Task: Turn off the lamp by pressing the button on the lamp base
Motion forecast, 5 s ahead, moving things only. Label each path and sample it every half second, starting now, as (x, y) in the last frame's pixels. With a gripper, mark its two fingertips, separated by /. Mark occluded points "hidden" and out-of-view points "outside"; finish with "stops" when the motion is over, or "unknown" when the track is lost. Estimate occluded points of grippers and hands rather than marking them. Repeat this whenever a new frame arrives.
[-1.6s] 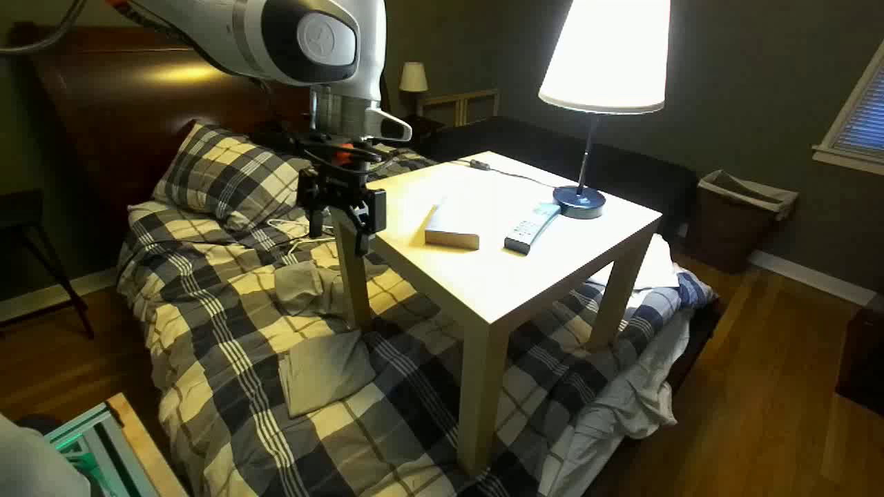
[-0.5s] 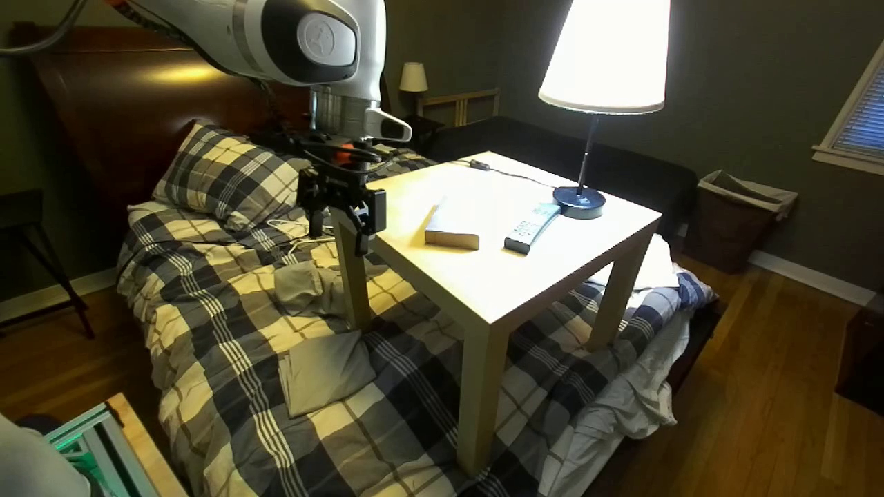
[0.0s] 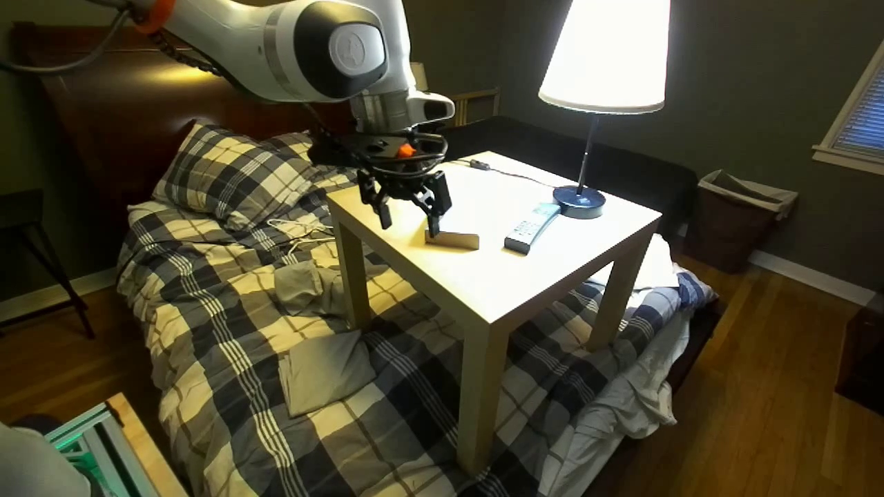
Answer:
gripper: (433, 236)/(388, 229) (516, 221)/(478, 217) (552, 208)/(541, 206) (564, 191)/(564, 191) (572, 187)/(571, 187) (574, 184)/(574, 184) (579, 185)/(579, 185) (589, 191)/(588, 191) stops

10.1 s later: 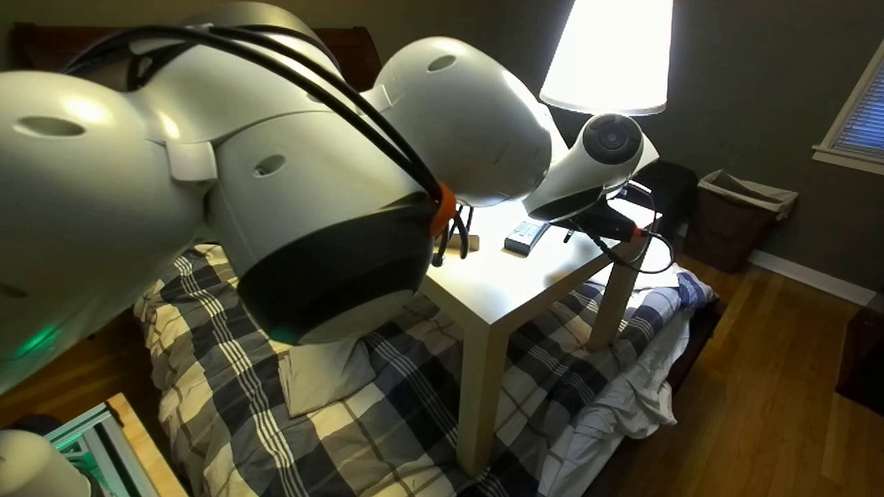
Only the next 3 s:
gripper: (590, 199)/(590, 199) (592, 201)/(591, 201) (595, 201)/(594, 201) (602, 193)/(601, 192) (596, 191)/(576, 186) (549, 185)/(503, 174) (531, 158)/(477, 156)

